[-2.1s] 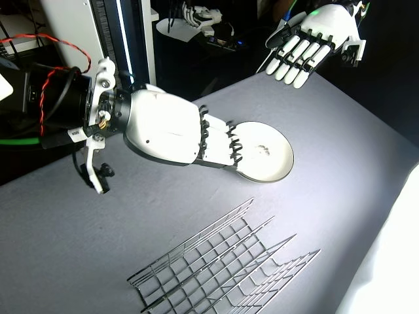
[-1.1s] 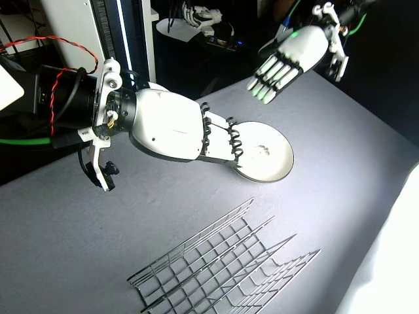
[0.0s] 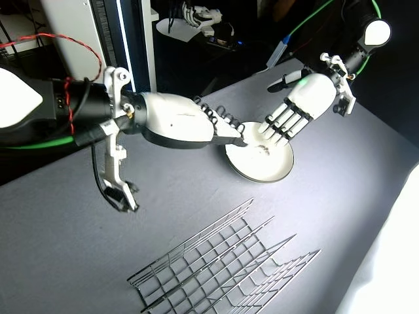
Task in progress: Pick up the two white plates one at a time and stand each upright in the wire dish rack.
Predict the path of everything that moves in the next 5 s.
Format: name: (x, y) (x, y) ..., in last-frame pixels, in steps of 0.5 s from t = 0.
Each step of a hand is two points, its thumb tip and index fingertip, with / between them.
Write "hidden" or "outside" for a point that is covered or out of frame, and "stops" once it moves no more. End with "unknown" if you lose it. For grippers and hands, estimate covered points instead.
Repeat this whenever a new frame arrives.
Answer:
white plate with dark rim: (259, 152) (259, 152) (260, 152) (258, 154) (251, 158) stops
left robot hand: (193, 128)/(238, 130) (191, 131)/(237, 134) (187, 134)/(234, 135) (184, 137)/(232, 136) (182, 140)/(232, 137) (169, 164)/(232, 139) (173, 173)/(234, 146) (191, 175)/(240, 150) (208, 174)/(246, 153) (220, 170)/(249, 152) (228, 167)/(251, 151)
right robot hand: (269, 90)/(260, 132) (270, 94)/(264, 137) (270, 95)/(262, 137) (266, 97)/(257, 139) (255, 104)/(245, 145) (251, 108)/(241, 148) (251, 108)/(240, 148) (251, 108)/(240, 148) (251, 108)/(240, 148) (251, 108)/(241, 148) (252, 107)/(244, 147)

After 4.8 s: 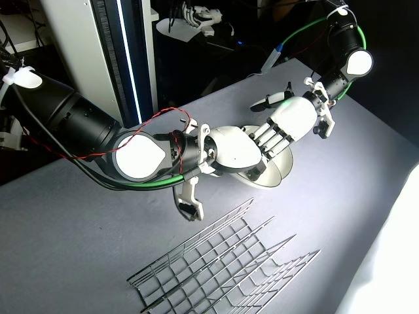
white plate with dark rim: (249, 159) (248, 158) (243, 155) (242, 149) (249, 145) (259, 142) (277, 137) (292, 142) (283, 172) (268, 207) (250, 239)
left robot hand: (228, 167)/(251, 152) (227, 167)/(251, 150) (226, 162)/(250, 147) (228, 154)/(254, 141) (239, 142)/(266, 131) (250, 134)/(278, 124) (266, 125)/(298, 119) (279, 128)/(311, 124) (269, 155)/(301, 156) (254, 187)/(287, 193) (236, 220)/(266, 233)
right robot hand: (251, 108)/(241, 148) (255, 104)/(251, 145) (274, 83)/(277, 128) (285, 73)/(298, 118) (286, 68)/(299, 113) (286, 72)/(304, 116) (294, 77)/(308, 125) (292, 78)/(304, 128) (282, 84)/(292, 132) (270, 92)/(277, 136) (265, 100)/(273, 143)

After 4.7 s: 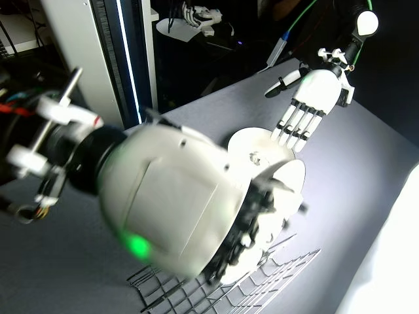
white plate with dark rim: (261, 221) (243, 251) (228, 264) (232, 265) (235, 267) stops
white plate with dark rim: (262, 156) (262, 156) (262, 156) (262, 156) (262, 156) (264, 159) (268, 162) (268, 163) (268, 163) (273, 160) (277, 158)
left robot hand: (247, 200)/(280, 209) (228, 233)/(256, 248) (214, 247)/(242, 261) (213, 239)/(267, 257) (213, 231)/(293, 252) (206, 181)/(316, 164) (207, 146)/(288, 114) (209, 144)/(287, 111) (200, 143)/(282, 115) (198, 144)/(280, 118) (198, 151)/(277, 131)
right robot hand: (266, 96)/(273, 138) (265, 103)/(272, 146) (265, 105)/(272, 148) (264, 105)/(272, 149) (263, 106)/(271, 149) (259, 105)/(266, 147) (263, 103)/(263, 147) (278, 106)/(287, 154) (273, 111)/(285, 156) (269, 112)/(282, 156) (267, 113)/(280, 156)

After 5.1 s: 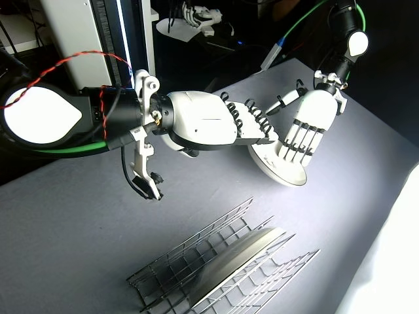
white plate with dark rim: (277, 158) (277, 158) (277, 158) (277, 158) (277, 158) (272, 158) (267, 158) (261, 144) (253, 129) (255, 127) (271, 128)
left robot hand: (198, 154)/(276, 137) (210, 162)/(279, 145) (232, 173)/(285, 154) (245, 171)/(285, 155) (258, 169)/(284, 155) (257, 166)/(280, 152) (253, 162)/(275, 149) (248, 145)/(273, 134) (242, 125)/(270, 117) (244, 117)/(273, 112) (259, 115)/(289, 111)
right robot hand: (267, 113)/(280, 156) (267, 113)/(280, 156) (267, 113)/(280, 156) (267, 113)/(280, 156) (267, 113)/(280, 156) (269, 109)/(282, 152) (272, 104)/(285, 147) (276, 88)/(290, 133) (288, 70)/(306, 115) (291, 61)/(312, 106) (292, 63)/(314, 108)

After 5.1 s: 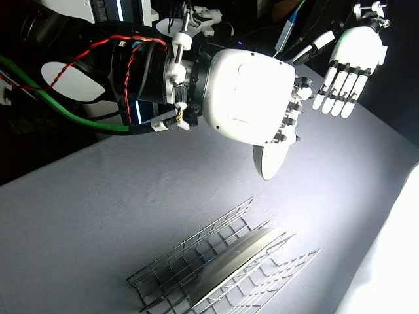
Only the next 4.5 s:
white plate with dark rim: (236, 268) (236, 268) (236, 268) (236, 268) (236, 268) (236, 268) (240, 264) (244, 259) stops
white plate with dark rim: (275, 129) (282, 139) (273, 158) (257, 190) (244, 212) (241, 218) stops
left robot hand: (263, 114)/(293, 111) (270, 122)/(299, 122) (261, 141)/(291, 145) (245, 173)/(275, 182) (232, 195)/(260, 206) (229, 203)/(257, 214) (226, 203)/(263, 217) (216, 201)/(281, 216) (205, 186)/(293, 195) (203, 131)/(293, 114)
right robot hand: (292, 63)/(315, 109) (296, 64)/(317, 110) (293, 65)/(314, 111) (292, 66)/(312, 113) (290, 67)/(309, 113) (288, 66)/(308, 113) (287, 66)/(306, 113) (287, 66)/(305, 113) (286, 66)/(304, 112) (274, 57)/(287, 100)

